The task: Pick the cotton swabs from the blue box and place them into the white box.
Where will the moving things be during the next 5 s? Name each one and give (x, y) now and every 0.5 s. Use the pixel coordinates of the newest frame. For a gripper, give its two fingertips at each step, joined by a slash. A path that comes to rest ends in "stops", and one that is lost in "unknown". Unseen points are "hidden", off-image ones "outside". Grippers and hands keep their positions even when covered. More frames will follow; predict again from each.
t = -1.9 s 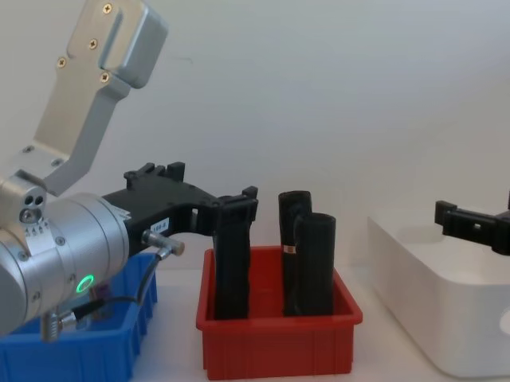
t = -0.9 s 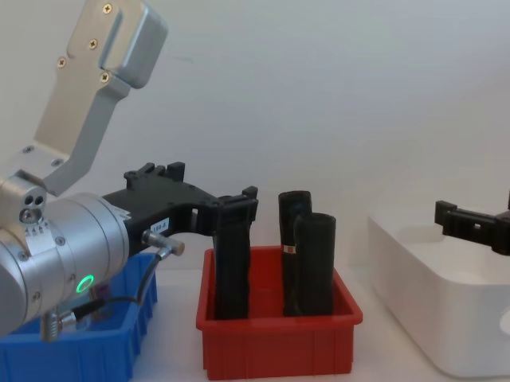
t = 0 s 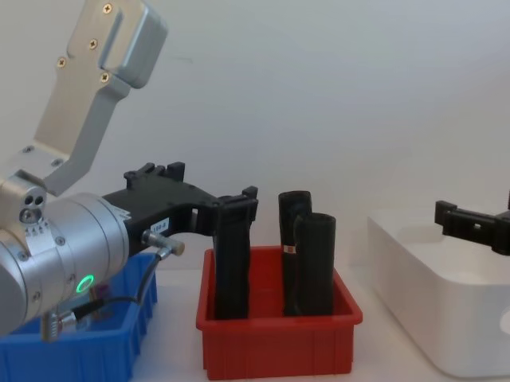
clear swab jar with light blue lid: (69, 318) (69, 318) (69, 318) (69, 318) (69, 318) (69, 318) (69, 318) (69, 318) (70, 318) (73, 308) (88, 267)
left gripper: (252, 196)/(178, 171) (252, 193)/(178, 169) (230, 192)/(160, 172) (181, 207)/(116, 194) (137, 229)/(73, 222) (119, 251)/(57, 244) (107, 272)/(46, 265) (98, 287)/(41, 280) (93, 294)/(45, 288) (93, 287)/(51, 282) (109, 241)/(67, 235)

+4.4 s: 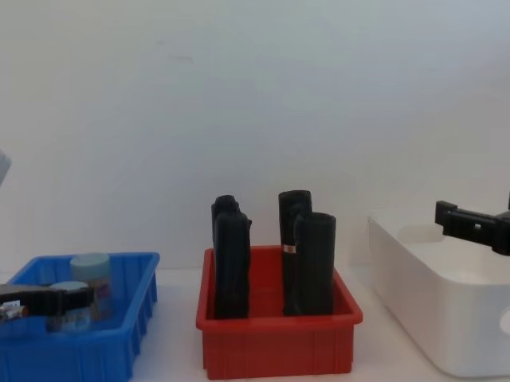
clear swab jar with light blue lid: (70, 316) (85, 275) (116, 228) (161, 194) (195, 177) (210, 169) (214, 167) stops
left gripper: (89, 296)/(48, 291) (106, 250)/(64, 244) (136, 200)/(96, 195) (180, 160)/(143, 158) (215, 138)/(180, 137) (230, 128)/(196, 129) (233, 126)/(199, 127) stops
right gripper: (441, 212)/(508, 201) (441, 212)/(508, 201) (441, 212)/(508, 201) (441, 212)/(508, 201) (441, 212)/(508, 201) (422, 210)/(492, 196) (359, 203)/(428, 186) (277, 193)/(342, 173) (202, 184)/(265, 163) (173, 186)/(238, 165) (169, 191)/(225, 173)

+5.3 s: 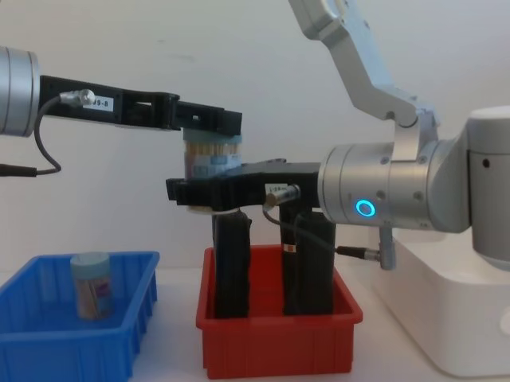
clear swab jar with light blue lid: (213, 165) (217, 161) (249, 160) (337, 147) (450, 143) (492, 173) hidden hidden hidden hidden hidden
left gripper: (236, 123)/(201, 125) (241, 123)/(194, 125) (241, 123)/(193, 125) (241, 123)/(193, 125) (241, 123)/(193, 125) (241, 123)/(193, 125) (241, 123)/(193, 125) (241, 123)/(193, 125) (241, 128)/(193, 127) (247, 161)/(192, 149) (249, 184)/(188, 163)
right gripper: (173, 189)/(217, 175) (178, 185)/(222, 171) (210, 183)/(253, 170) (297, 169)/(343, 162) (406, 162)/(453, 158) (457, 190)/(494, 186) (461, 206)/(503, 202) (435, 216)/(492, 210) (428, 218)/(488, 212) (434, 220)/(497, 212) (438, 219)/(506, 209)

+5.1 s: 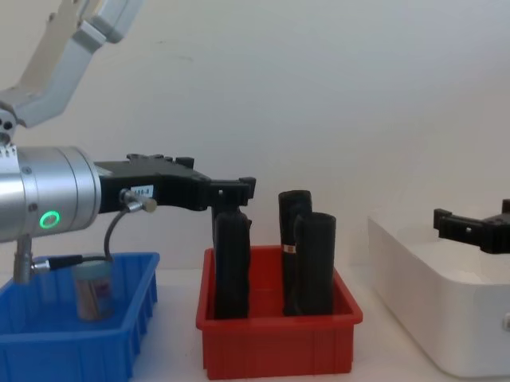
black roll of garbage bags: (314, 276) (314, 276) (314, 276) (314, 276) (314, 276) (314, 276) (314, 276) (314, 276) (313, 262) (311, 244) (331, 182)
left gripper: (249, 188)/(187, 166) (251, 194)/(182, 170) stops
right gripper: (439, 219)/(508, 208) (441, 214)/(508, 202) (441, 211)/(508, 200) (428, 215)/(494, 202) (393, 224)/(455, 208) (358, 233)/(415, 214) (316, 238)/(366, 218) (293, 245)/(340, 226) (292, 230)/(332, 215) (296, 211)/(327, 199) (320, 143)/(355, 136)

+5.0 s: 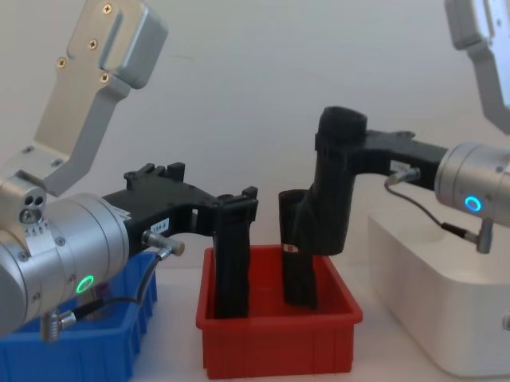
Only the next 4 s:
black roll of garbage bags: (331, 182) (381, 154) (429, 154) (455, 183) (457, 250) hidden hidden hidden hidden
right gripper: (320, 143)/(355, 136) (369, 113)/(406, 108) (416, 111)/(455, 109) (441, 141)/(480, 138) (437, 185)/(476, 177) (430, 203)/(480, 192) (424, 212)/(485, 199) stops

